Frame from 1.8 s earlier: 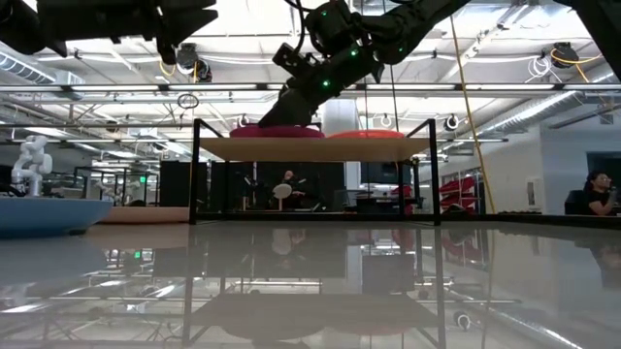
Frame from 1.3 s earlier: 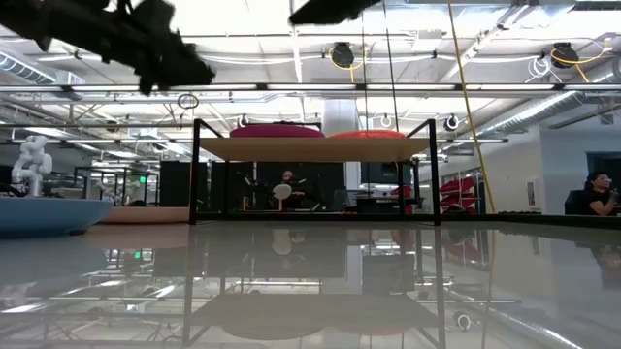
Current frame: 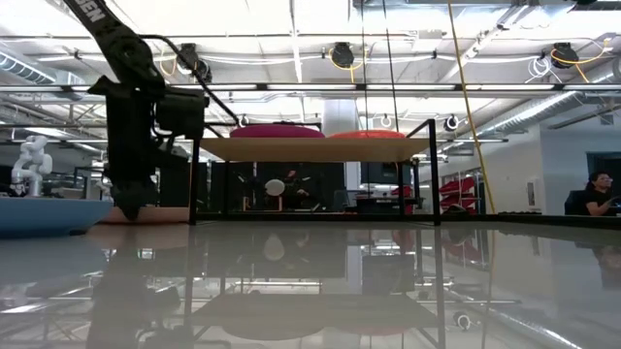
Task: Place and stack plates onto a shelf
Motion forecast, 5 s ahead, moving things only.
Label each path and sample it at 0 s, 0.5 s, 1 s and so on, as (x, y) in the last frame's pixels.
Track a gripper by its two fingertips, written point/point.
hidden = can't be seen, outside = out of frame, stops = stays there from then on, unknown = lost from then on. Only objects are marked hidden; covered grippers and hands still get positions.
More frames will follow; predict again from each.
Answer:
pale pink plate: (142, 215) (120, 189) (190, 81) (265, 83) (282, 113) (278, 126) stops
robot's left gripper: (133, 212)/(134, 220) (131, 200)/(131, 201) (201, 83)/(201, 83) (276, 78)/(276, 78) (271, 118)/(270, 119) (265, 100)/(264, 106) (273, 4)/outside (250, 13)/(251, 2) (246, 24)/(247, 13) stops
robot's right gripper: outside outside outside outside outside outside outside outside (456, 6)/(445, 19) (590, 167)/(571, 173) outside/(614, 201)

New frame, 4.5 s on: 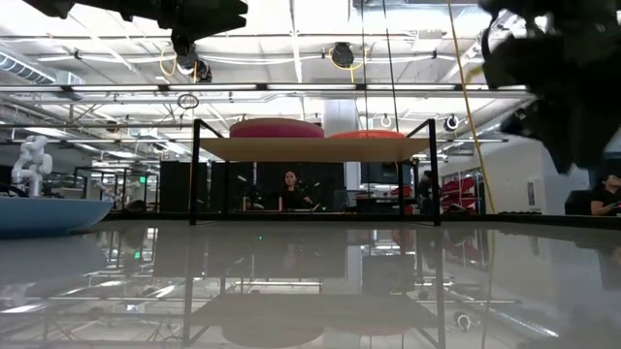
dark green plate: hidden hidden hidden hidden hidden hidden hidden (369, 88) (289, 43) (272, 82) (278, 116)
robot's left gripper: (247, 21)/(247, 9) (246, 23)/(247, 11) (245, 29)/(246, 18) (245, 29)/(246, 18) (245, 33)/(246, 21) (244, 35)/(245, 24) (244, 36)/(245, 24) (242, 11)/outside outside (213, 2)/outside (213, 4)/outside
robot's right gripper: (582, 160)/(564, 167) outside/(614, 199) outside outside outside/(618, 162) outside outside (368, 72)/(368, 72) (328, 50)/(328, 50) (314, 91)/(314, 91) (313, 98)/(319, 103)

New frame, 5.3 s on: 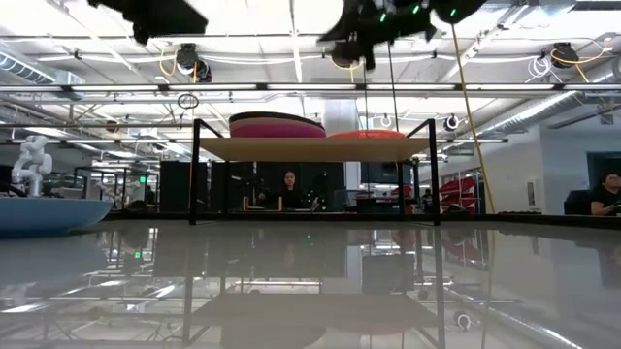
blue plate: (35, 216) (35, 216) (35, 216) (37, 216) (38, 215) (40, 215) (40, 215) (54, 211) (106, 160) (193, 83) (261, 72)
robot's left gripper: (208, 30)/(210, 22) (153, 132)/(155, 129) (82, 204)/(85, 203) (120, 149)/(123, 146) (31, 202)/(29, 209) (37, 179)/(35, 181) (35, 198)/(32, 202) (40, 231)/(30, 241) (73, 151)/(73, 152) (202, 69)/(202, 70) (272, 79)/(272, 80)
robot's right gripper: (317, 41)/(324, 52) outside outside outside outside stops

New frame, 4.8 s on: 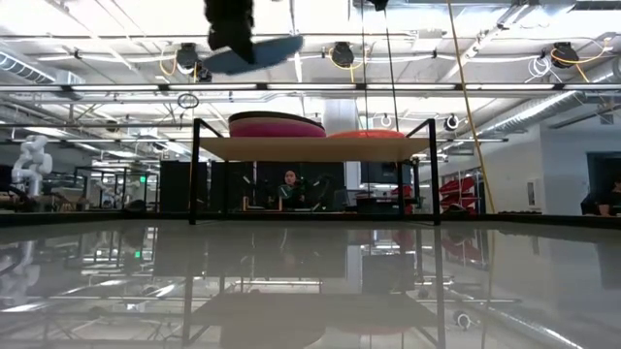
blue plate: (252, 55) (273, 97) (277, 117) stops
robot's left gripper: (250, 59)/(250, 59) (274, 105)/(273, 105) (263, 92)/(261, 102) outside (167, 19)/(166, 17) (147, 49)/(146, 46) (158, 76)/(156, 74) (159, 84)/(158, 82) stops
robot's right gripper: outside outside outside outside outside/(452, 12) (486, 24)/(483, 28) (474, 65)/(474, 65) (470, 80)/(470, 80) stops

